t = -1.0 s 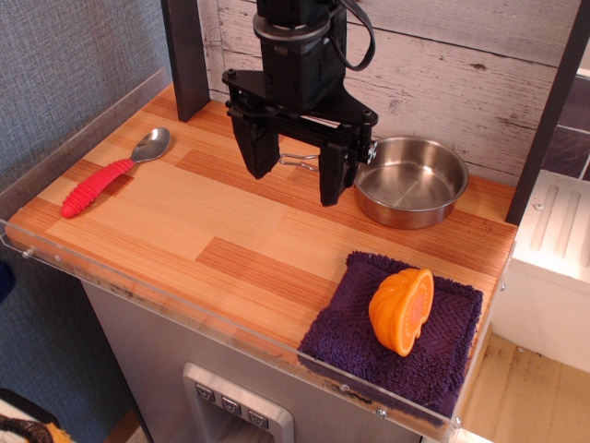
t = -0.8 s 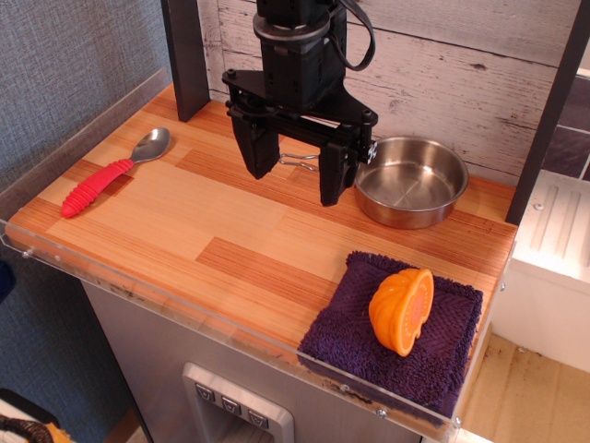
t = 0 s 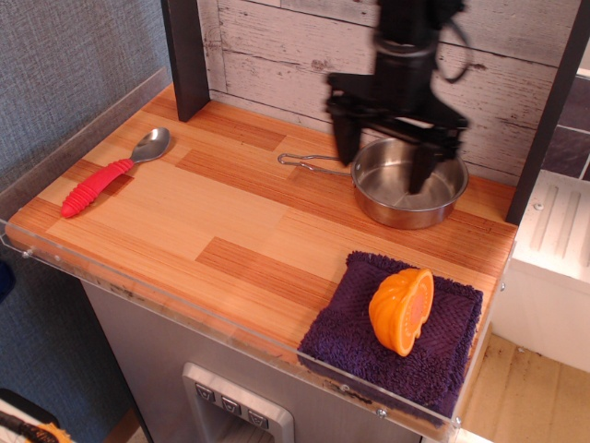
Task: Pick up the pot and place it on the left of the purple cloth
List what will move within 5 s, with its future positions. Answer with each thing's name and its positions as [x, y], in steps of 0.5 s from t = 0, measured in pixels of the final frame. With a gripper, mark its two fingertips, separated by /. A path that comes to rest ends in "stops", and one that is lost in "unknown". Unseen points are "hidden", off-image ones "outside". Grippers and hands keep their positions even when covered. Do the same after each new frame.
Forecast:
small steel pot with wire handle: [406, 181] [406, 181] [406, 181] [395, 184] [383, 194] [317, 154] [230, 172] [221, 215] [211, 258] [222, 261] [223, 260]
black robot gripper: [347, 163]/[415, 192] [392, 184]/[458, 208] [407, 210]/[470, 235] [422, 214]/[456, 229] [432, 216]/[449, 224] [367, 177]/[384, 185] [268, 197]/[286, 206] [256, 248]/[273, 259] [243, 300]/[261, 312] [229, 265]/[273, 287] [206, 212]/[278, 234]

